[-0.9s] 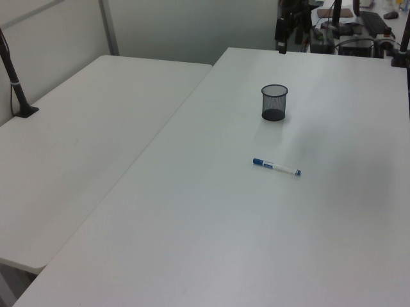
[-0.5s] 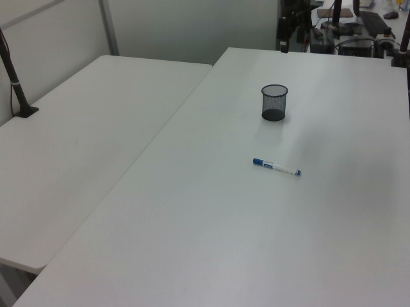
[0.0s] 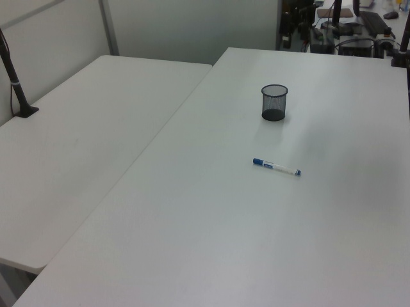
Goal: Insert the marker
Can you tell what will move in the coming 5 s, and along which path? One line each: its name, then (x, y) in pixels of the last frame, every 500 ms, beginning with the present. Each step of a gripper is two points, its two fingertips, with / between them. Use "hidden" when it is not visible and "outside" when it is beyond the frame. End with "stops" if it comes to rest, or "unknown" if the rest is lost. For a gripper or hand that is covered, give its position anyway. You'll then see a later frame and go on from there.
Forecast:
gripper: (303, 41)/(287, 48) (303, 40)/(288, 48) (303, 40)/(288, 48) (303, 40)/(289, 48) (302, 40)/(290, 48) (297, 54)/(287, 63) (275, 101)/(270, 114) (263, 135)/(258, 148) (263, 152)/(260, 161) (260, 163)/(259, 167) (257, 160)/(256, 163)

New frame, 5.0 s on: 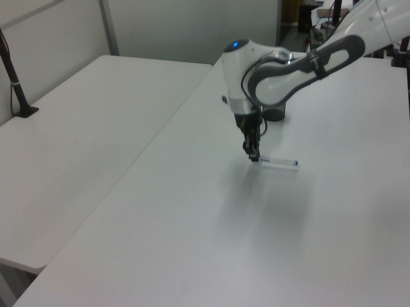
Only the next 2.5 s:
blue and white marker: (274, 161) (272, 81) (262, 68) (266, 74) (272, 93) (274, 97)
gripper: (257, 159)/(256, 162) (258, 73)/(256, 75) (255, 55)/(253, 56) (259, 61)/(256, 63) (265, 73)/(258, 78) (287, 56)/(273, 64)

